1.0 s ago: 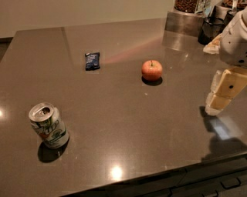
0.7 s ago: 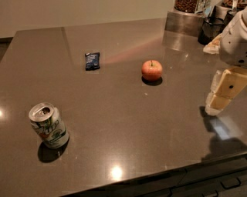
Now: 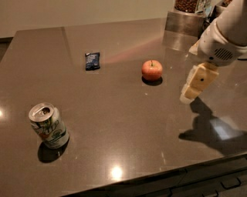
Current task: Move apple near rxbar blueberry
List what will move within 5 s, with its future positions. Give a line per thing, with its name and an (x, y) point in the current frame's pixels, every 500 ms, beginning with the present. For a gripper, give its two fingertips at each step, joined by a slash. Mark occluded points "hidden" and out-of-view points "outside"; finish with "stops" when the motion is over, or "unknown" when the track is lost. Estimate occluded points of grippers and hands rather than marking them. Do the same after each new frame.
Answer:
red apple: (152, 71) (152, 71) (152, 71) (152, 71) (151, 71) (149, 70) (142, 64) (132, 58) (122, 55) (113, 57) (109, 59)
robot gripper: (184, 100)/(190, 51) (166, 90)/(183, 50) (152, 84)/(174, 52) (144, 81)/(166, 55) (141, 78)/(157, 60) (138, 74)/(151, 62) (130, 66)/(144, 55) (121, 60)/(134, 49) (110, 57)/(124, 47) (102, 58)/(115, 48) (98, 62)/(112, 51)

